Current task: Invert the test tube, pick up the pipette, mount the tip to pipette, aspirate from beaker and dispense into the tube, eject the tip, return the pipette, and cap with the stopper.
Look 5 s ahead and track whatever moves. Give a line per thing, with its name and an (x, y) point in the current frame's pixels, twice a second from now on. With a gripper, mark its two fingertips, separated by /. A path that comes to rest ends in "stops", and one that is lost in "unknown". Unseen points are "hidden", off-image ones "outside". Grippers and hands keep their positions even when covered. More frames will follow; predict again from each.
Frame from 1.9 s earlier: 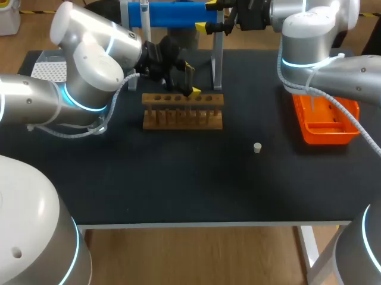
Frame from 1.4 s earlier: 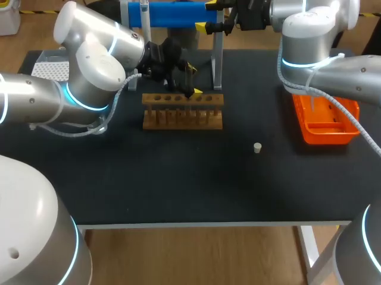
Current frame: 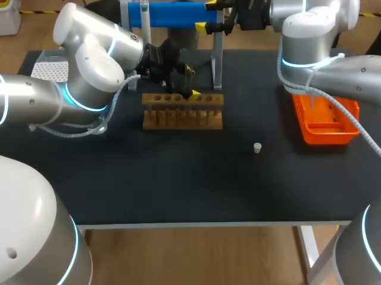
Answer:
robot's right gripper: (194, 25)/(203, 8) (204, 28)/(213, 9) (233, 43)/(243, 22) (258, 73)/(270, 52) (271, 105)/(284, 85) (264, 129)/(277, 109) (258, 140)/(271, 121) (256, 146)/(268, 127) (254, 152)/(266, 133) (252, 154)/(264, 136) (250, 154)/(260, 140)

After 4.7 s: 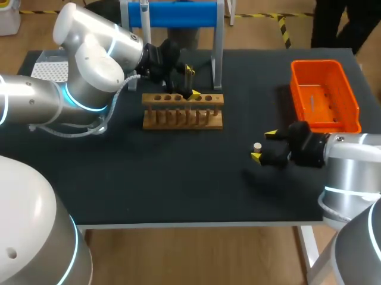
small white stopper: (257, 148) (257, 148) (257, 148) (257, 148) (257, 148) (257, 148) (257, 148) (257, 145) (254, 129) (251, 101) (243, 76)
robot's right gripper: (251, 155)/(263, 137) (250, 154)/(259, 141) (249, 152)/(258, 140) (249, 151)/(255, 143) (250, 151)/(256, 143) (251, 150)/(256, 142) (252, 148)/(254, 144) (251, 146)/(254, 143) (249, 132)/(251, 128) (247, 101)/(249, 97) (237, 75)/(238, 70)

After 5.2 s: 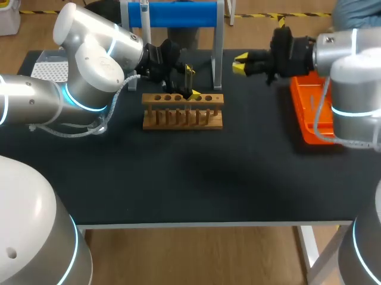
small white stopper: (238, 66) (222, 56) (211, 56) (202, 56) (196, 58) (192, 61) (190, 61) stops
robot's right gripper: (231, 67)/(233, 62) (216, 58)/(217, 54) (203, 57)/(204, 53) (196, 58)/(196, 54) (190, 59)/(191, 56) (186, 62)/(187, 58) (186, 66)/(186, 62) (185, 64)/(186, 60) (185, 63)/(185, 59) (184, 65)/(185, 61) (183, 62)/(184, 58)

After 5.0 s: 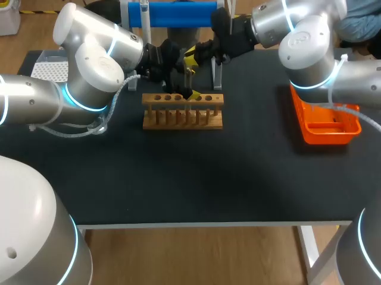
robot's right gripper: (183, 62)/(184, 58) (184, 65)/(184, 62) (185, 69)/(185, 65) (189, 72)/(192, 57) (198, 69)/(198, 49) (196, 63)/(195, 52) (189, 58)/(189, 58) (185, 59)/(185, 59) stops

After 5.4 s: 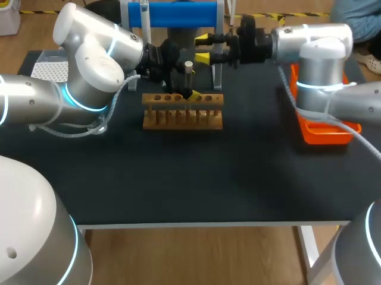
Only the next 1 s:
robot's right gripper: (193, 56)/(193, 43) (222, 73)/(223, 49) (223, 74)/(224, 50)

